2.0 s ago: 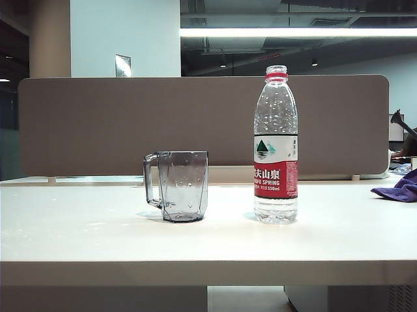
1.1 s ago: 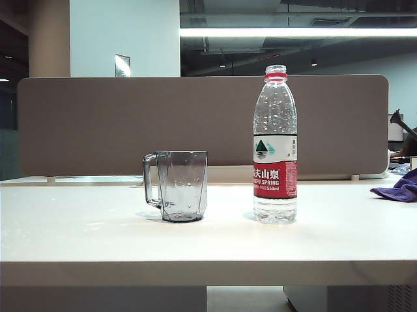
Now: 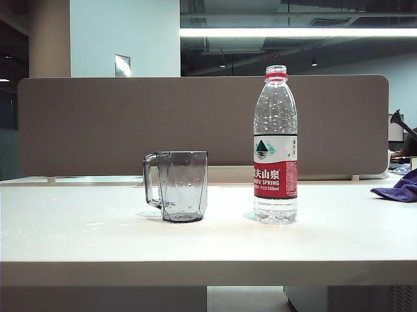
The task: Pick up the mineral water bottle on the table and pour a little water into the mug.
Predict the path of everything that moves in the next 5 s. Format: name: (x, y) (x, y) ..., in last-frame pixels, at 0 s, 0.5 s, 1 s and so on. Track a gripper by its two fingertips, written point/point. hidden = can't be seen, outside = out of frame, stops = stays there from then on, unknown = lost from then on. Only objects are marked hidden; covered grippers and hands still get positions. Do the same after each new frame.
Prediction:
clear water bottle with red label: (276, 147) (276, 147) (276, 147) (276, 147) (276, 147) (275, 147) (266, 147) (252, 146) (248, 142) (252, 140) (267, 126)
robot's right gripper: outside outside outside (314, 93)/(345, 101) (289, 131)/(331, 142) (272, 158)/(312, 166) (254, 160)/(286, 167) (230, 161)/(266, 168) (233, 161)/(256, 166) (239, 159)/(261, 158) (268, 146)/(285, 132)

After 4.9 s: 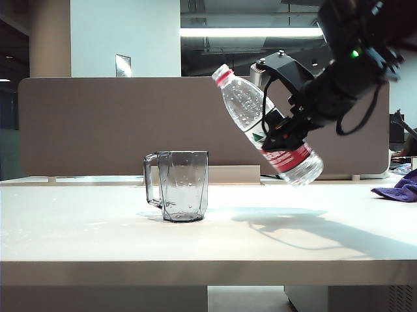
clear water bottle with red label: (267, 126) (269, 125) (268, 111) (266, 98) (263, 97) (243, 120) (248, 143) (245, 146) stops
robot's right gripper: (262, 148)/(281, 136) (277, 141)/(282, 118) (285, 128)/(281, 102) (281, 109)/(276, 81) (278, 110)/(278, 82) (239, 141)/(259, 129) (234, 161)/(260, 163) (225, 162)/(256, 165) (223, 160)/(260, 167) (263, 149)/(301, 155) (333, 151)/(334, 151)

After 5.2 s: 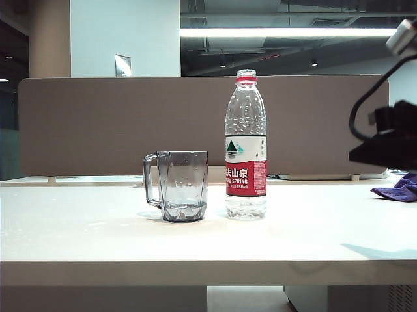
robot's right gripper: (352, 153)/(353, 153) (394, 197)/(395, 198) outside outside outside outside outside outside stops

